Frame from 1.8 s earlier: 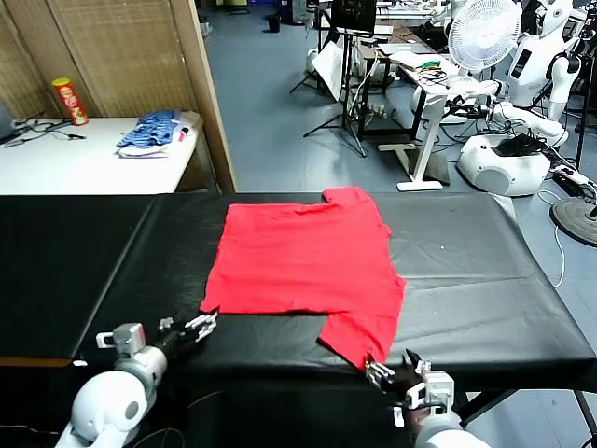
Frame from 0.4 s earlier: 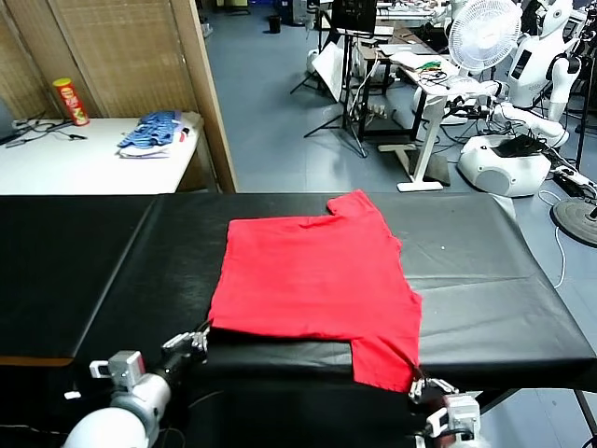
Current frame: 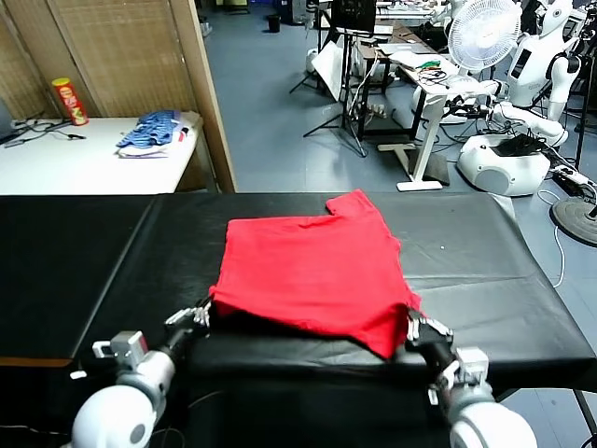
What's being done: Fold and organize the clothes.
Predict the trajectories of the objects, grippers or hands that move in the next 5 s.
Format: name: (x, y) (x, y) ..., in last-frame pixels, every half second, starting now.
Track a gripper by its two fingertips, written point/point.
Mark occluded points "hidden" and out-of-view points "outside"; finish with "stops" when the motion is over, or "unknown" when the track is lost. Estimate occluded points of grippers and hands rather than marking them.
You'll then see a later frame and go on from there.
red T-shirt: (320, 276) (312, 258) (312, 258) (312, 258) (311, 259) (308, 274) (306, 288) (304, 297) stops
robot's left gripper: (214, 296)/(216, 296) (207, 278)/(210, 278) (201, 277)/(228, 278) (202, 299)/(231, 299) (209, 305)/(212, 305) (199, 318)/(202, 319) (183, 345)/(187, 346) (158, 353)/(196, 364) (166, 270)/(202, 273) (200, 240)/(230, 239) (220, 244)/(234, 243)
robot's right gripper: (400, 278)/(397, 279) (389, 260)/(386, 260) (410, 273)/(379, 282) (403, 300)/(385, 304) (404, 302)/(401, 303) (407, 331)/(404, 332) (405, 349)/(393, 352) (431, 322)/(392, 332) (425, 240)/(390, 246) (396, 221)/(365, 225) (375, 227)/(355, 229)

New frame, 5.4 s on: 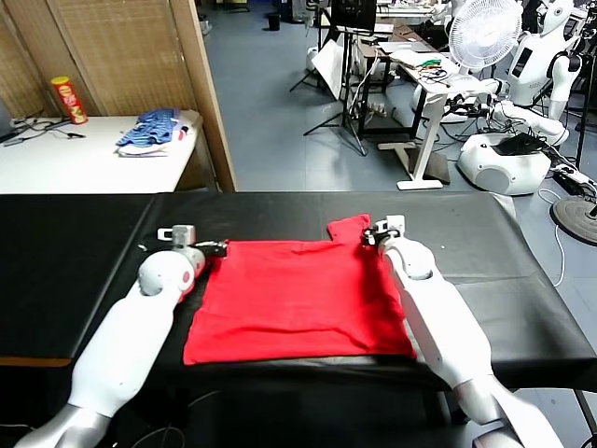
red T-shirt: (304, 297) (298, 283) (297, 297) (297, 300) (297, 303) (297, 306) (297, 306) (296, 306) (290, 304) stops
robot's left gripper: (229, 241)/(231, 241) (218, 223)/(220, 223) (204, 248)/(206, 248) (200, 274)/(203, 275) (198, 300)/(213, 305) (188, 274)/(222, 279) (207, 263)/(232, 262) (218, 272)/(224, 272) (206, 264)/(209, 264) (184, 263)/(213, 266) (183, 280)/(215, 277)
robot's right gripper: (367, 223)/(365, 223) (378, 216)/(376, 217) (387, 261)/(385, 261) (383, 279)/(380, 280) (396, 281)/(377, 286) (417, 254)/(383, 258) (394, 263)/(363, 267) (388, 265)/(368, 266) (377, 267)/(374, 267) (406, 261)/(374, 264) (411, 268)/(375, 271)

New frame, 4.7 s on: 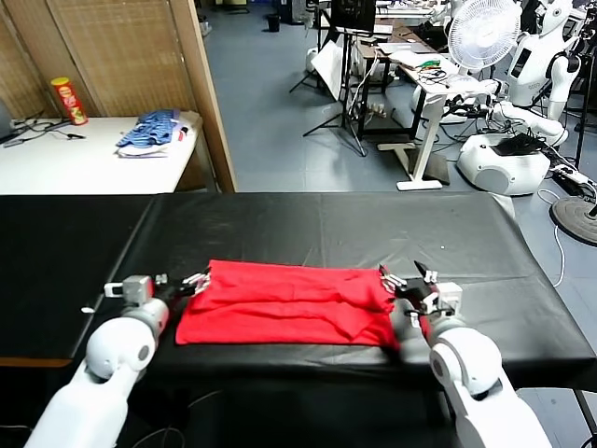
red T-shirt: (287, 304) (285, 304) (283, 303) (250, 301) (247, 299) (255, 298) (260, 298) stops
robot's left gripper: (180, 269)/(213, 268) (187, 294)/(219, 292) (205, 301)/(210, 301) (147, 284)/(151, 285) (180, 282)/(184, 283) (274, 276)/(277, 276) (282, 283)/(292, 284) (241, 266)/(275, 268) (199, 283)/(231, 280) (205, 294)/(232, 284) (219, 293)/(227, 289)
robot's right gripper: (413, 264)/(378, 267) (410, 269)/(374, 273) (408, 270)/(372, 274) (416, 270)/(378, 274) (424, 277)/(386, 280) (435, 288)/(395, 289) (411, 282)/(374, 286) (347, 269)/(313, 280) (323, 280)/(293, 298) (337, 264)/(302, 273) (353, 259)/(317, 264)

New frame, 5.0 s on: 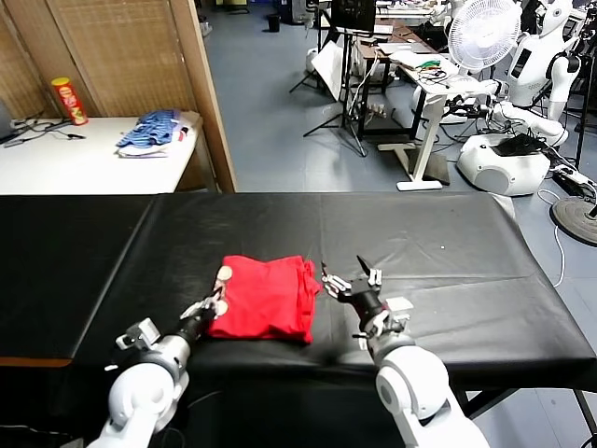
red T-shirt: (263, 299) (235, 293) (223, 293) (210, 294) (198, 294) (216, 288) (235, 282) (250, 277) stops
robot's left gripper: (219, 293)/(227, 289) (198, 282)/(201, 281) (100, 250)/(103, 251) (168, 255)/(172, 256) (249, 285)/(273, 295) (209, 264)/(248, 274) (176, 274)/(217, 281) (170, 285)/(210, 290) (174, 301)/(213, 304) (164, 341)/(204, 342) unknown
robot's right gripper: (353, 259)/(317, 264) (391, 271)/(353, 275) (398, 272)/(360, 275) (398, 282)/(360, 285) (352, 293)/(319, 298) (272, 293)/(241, 296) (254, 281)/(246, 283) (306, 245)/(296, 254) (380, 259)/(346, 275) (442, 345)/(398, 348) unknown

